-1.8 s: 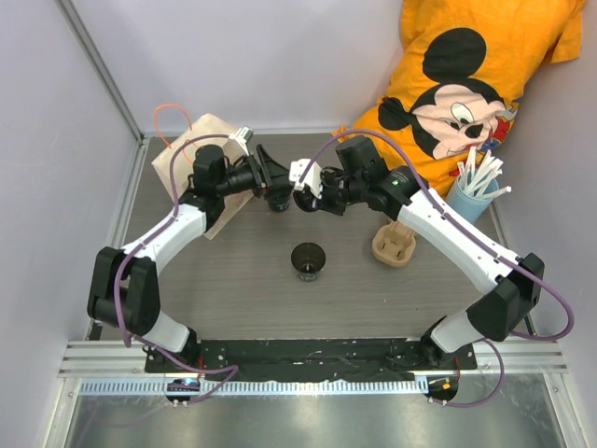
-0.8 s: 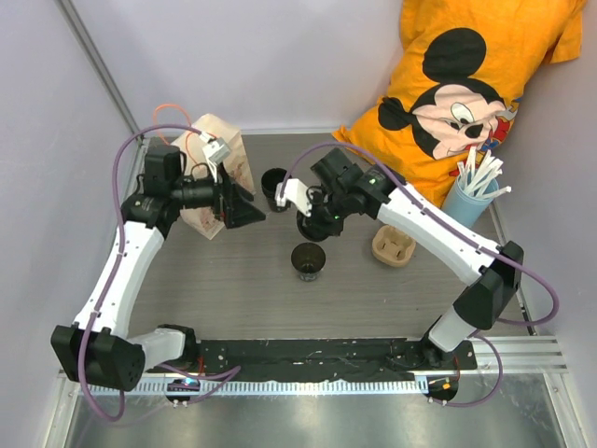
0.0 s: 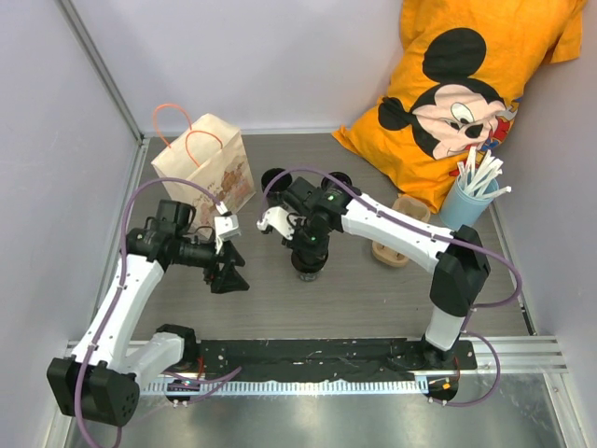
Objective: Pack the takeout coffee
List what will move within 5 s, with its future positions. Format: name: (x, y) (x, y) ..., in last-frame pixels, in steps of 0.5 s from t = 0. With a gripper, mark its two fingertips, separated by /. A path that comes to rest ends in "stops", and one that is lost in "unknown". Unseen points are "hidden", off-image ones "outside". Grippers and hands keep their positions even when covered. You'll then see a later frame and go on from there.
robot's left gripper: (245, 264)/(249, 286) (243, 267)/(247, 289) (242, 267)/(247, 289) (242, 268)/(247, 289) (242, 268)/(247, 289) (242, 268)/(247, 289) (242, 268)/(247, 289) (244, 264)/(249, 284) (263, 239)/(271, 249) (286, 234)/(299, 240) (289, 237)/(307, 245)
robot's right gripper: (309, 261)/(310, 260) (303, 260)/(304, 259) (308, 264)/(308, 263) (306, 267)/(307, 267) (307, 268)/(308, 268) (307, 270)/(308, 265) (307, 271)/(308, 261) (309, 256)/(311, 246) (342, 227)/(350, 216) (342, 240)/(349, 232) (346, 234)/(354, 225)

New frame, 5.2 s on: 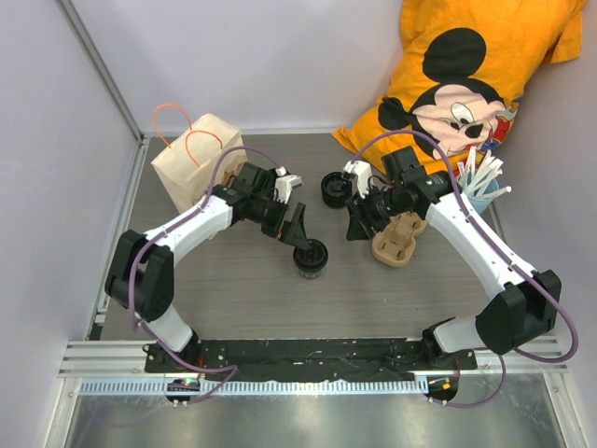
robot's left gripper: (290, 238)/(309, 246) (295, 245)/(313, 253) (294, 248)/(312, 255) (299, 250)/(312, 255) (305, 251)/(315, 255) stops
robot's right gripper: (348, 237)/(356, 227) (350, 237)/(358, 228) (350, 238)/(358, 229) (350, 243)/(357, 234) (345, 254)/(351, 245) (334, 257)/(340, 252) (329, 258)/(334, 256) stops

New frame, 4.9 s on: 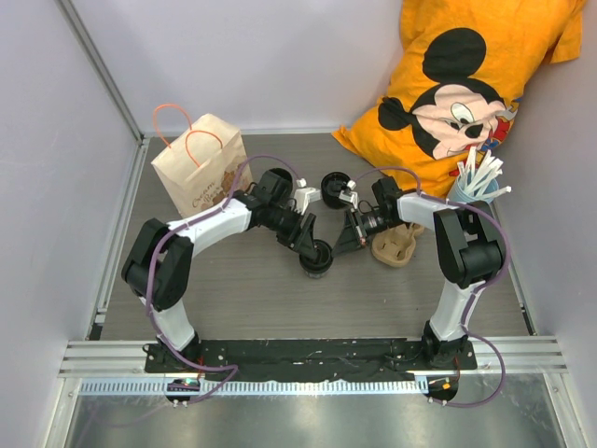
robot's right gripper: (331, 255)/(331, 255) (330, 253)/(331, 254) (328, 241)/(330, 242) (330, 242)/(331, 243) (338, 253)/(338, 254) (335, 250)/(337, 252) (334, 246)/(335, 248) (333, 240)/(335, 241) (335, 242)/(336, 243) (337, 247)/(338, 248) (334, 247)/(335, 248)

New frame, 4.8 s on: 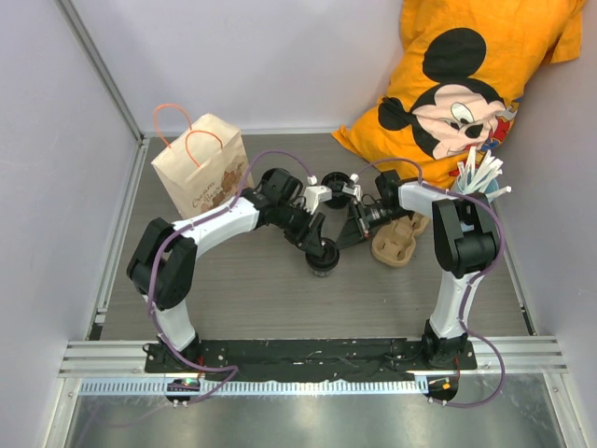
robot's right gripper: (335, 247)/(336, 248) (333, 248)/(334, 249) (331, 250)/(333, 250) (332, 250)/(337, 249) (334, 246)/(338, 246) (337, 241)/(339, 240) (346, 255)/(348, 255) (346, 261)/(348, 262) (342, 260)/(345, 261) stops

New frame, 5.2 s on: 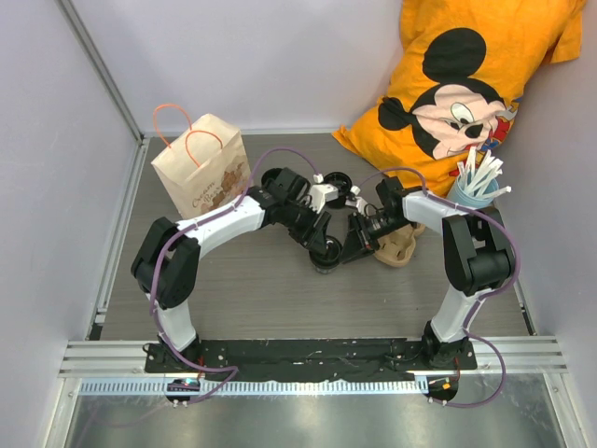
black coffee cup: (326, 255) (324, 254) (322, 249) (322, 242) (324, 234) stops
black cup lid: (326, 250) (324, 248) (322, 244) (322, 237) (324, 230) stops
robot's left gripper: (315, 248)/(324, 255) (313, 247)/(322, 254) (311, 244)/(321, 251) (310, 239)/(320, 246) (313, 230)/(323, 238) (313, 228)/(323, 234) (317, 227)/(326, 234) (317, 226)/(326, 232) (317, 225)/(326, 230) (315, 223)/(325, 229) (309, 224)/(324, 232)
robot's right gripper: (339, 261)/(342, 262) (336, 259)/(338, 260) (335, 253)/(336, 254) (334, 248)/(335, 249) (338, 238)/(343, 239) (337, 232)/(343, 232) (333, 211)/(340, 211) (335, 219)/(343, 217) stops

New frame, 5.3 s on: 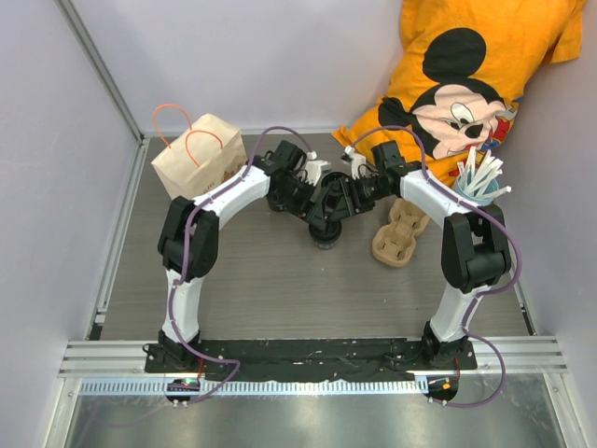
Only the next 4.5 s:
robot's right gripper: (333, 218)/(343, 216) (333, 215)/(342, 212) (333, 214)/(343, 211) (331, 215)/(341, 213) (332, 218)/(342, 217) (326, 220)/(339, 218) (323, 220)/(337, 219) (324, 220)/(338, 218) (330, 224)/(344, 222) (335, 231)/(348, 228)

